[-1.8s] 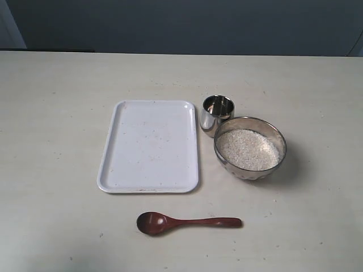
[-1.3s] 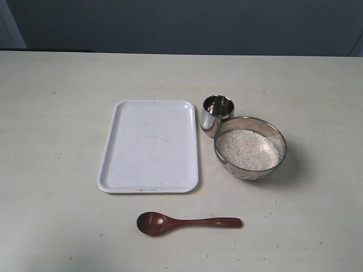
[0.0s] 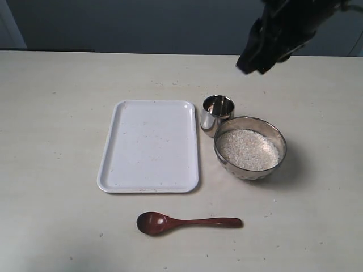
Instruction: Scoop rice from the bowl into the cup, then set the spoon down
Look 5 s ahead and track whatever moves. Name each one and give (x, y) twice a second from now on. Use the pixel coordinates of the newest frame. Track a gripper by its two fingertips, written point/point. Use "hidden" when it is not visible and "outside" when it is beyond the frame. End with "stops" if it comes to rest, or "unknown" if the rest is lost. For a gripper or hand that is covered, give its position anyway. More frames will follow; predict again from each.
dark red wooden spoon: (189, 223) (189, 223) (189, 223) (189, 223) (189, 223) (191, 221) (235, 157) (281, 100) (314, 102) (311, 116) (302, 121)
robot's right gripper: (236, 76)/(243, 65) (185, 172)/(191, 148) (211, 243)/(214, 215) (208, 245)/(212, 219) (208, 247)/(212, 221) (210, 239)/(211, 231) (210, 234)/(211, 225) (294, 100)/(297, 90) (344, 123)/(346, 113) (335, 121)/(334, 111) (320, 125)/(317, 115)

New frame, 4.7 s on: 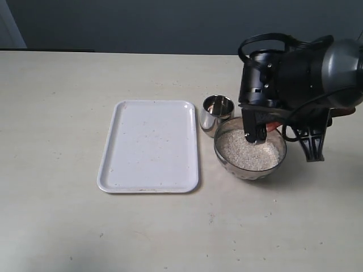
dark red wooden spoon: (303, 120) (301, 122) (298, 124) (289, 128) (278, 132) (274, 137) (271, 144) (270, 147) (272, 148) (276, 152) (278, 153)
robot's right gripper: (324, 123)/(322, 113) (319, 124)/(317, 115) (320, 123)/(317, 114) (319, 128)/(317, 119) (303, 130)/(300, 121) (300, 136)/(297, 127) (293, 146)/(289, 137) (286, 152)/(283, 143) (288, 152)/(286, 143) (297, 161)/(295, 151) (297, 163)/(296, 154)

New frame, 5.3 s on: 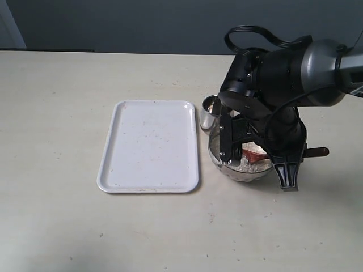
dark red wooden spoon: (280, 153) (280, 152) (280, 152) (280, 152) (279, 153) (284, 156) (278, 152) (270, 146) (267, 149) (266, 150) (266, 141)
robot's right gripper: (299, 163)/(297, 154) (299, 162)/(297, 153) (299, 161)/(298, 151) (298, 161)/(297, 152) (298, 162)/(297, 153) (298, 172)/(299, 163) (298, 172)/(300, 164) (286, 163)/(290, 156) (282, 168)/(286, 161) stops

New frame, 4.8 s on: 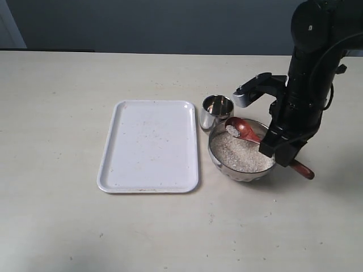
dark red wooden spoon: (269, 148) (263, 134) (256, 120) (250, 111) (252, 104) (252, 104) (252, 105) (252, 105) (257, 111) (254, 113) (254, 111)
robot's right gripper: (281, 167)/(286, 162) (276, 153)/(281, 148) (267, 138)/(272, 133) (259, 123)/(264, 119) (261, 120)/(266, 116) (257, 121)/(262, 117) (260, 121)/(265, 117) (263, 120)/(268, 116) (270, 127)/(274, 122) (265, 128)/(270, 123) (268, 126)/(273, 120)

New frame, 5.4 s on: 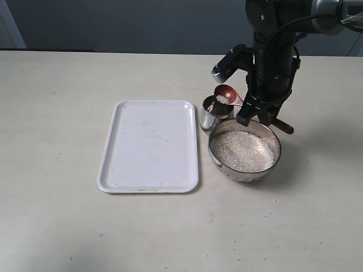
dark red wooden spoon: (254, 109) (254, 106) (250, 103) (250, 103) (251, 102) (252, 101) (253, 99) (255, 97) (252, 97) (229, 107) (189, 116)
robot's right gripper: (266, 124)/(270, 118) (266, 121)/(271, 115) (262, 118)/(266, 112) (265, 117)/(270, 110) (265, 117)/(269, 110) (265, 117)/(270, 110) (267, 115)/(271, 109) (268, 113)/(273, 106) (266, 112)/(271, 105) (240, 118)/(246, 113) (178, 122)/(185, 119)

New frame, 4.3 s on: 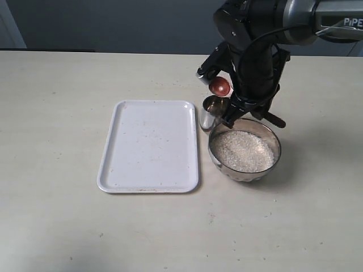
dark red wooden spoon: (247, 102) (207, 112) (167, 122) (157, 131) (154, 128) (152, 133) (152, 137) (152, 140) stops
robot's right gripper: (258, 120)/(263, 113) (192, 115)/(199, 112) (167, 138)/(174, 136) (156, 149)/(164, 148) (146, 136)/(153, 138) (142, 148)/(150, 150) (140, 155)/(153, 157) (163, 94)/(180, 95) (360, 15)/(360, 15) outside outside

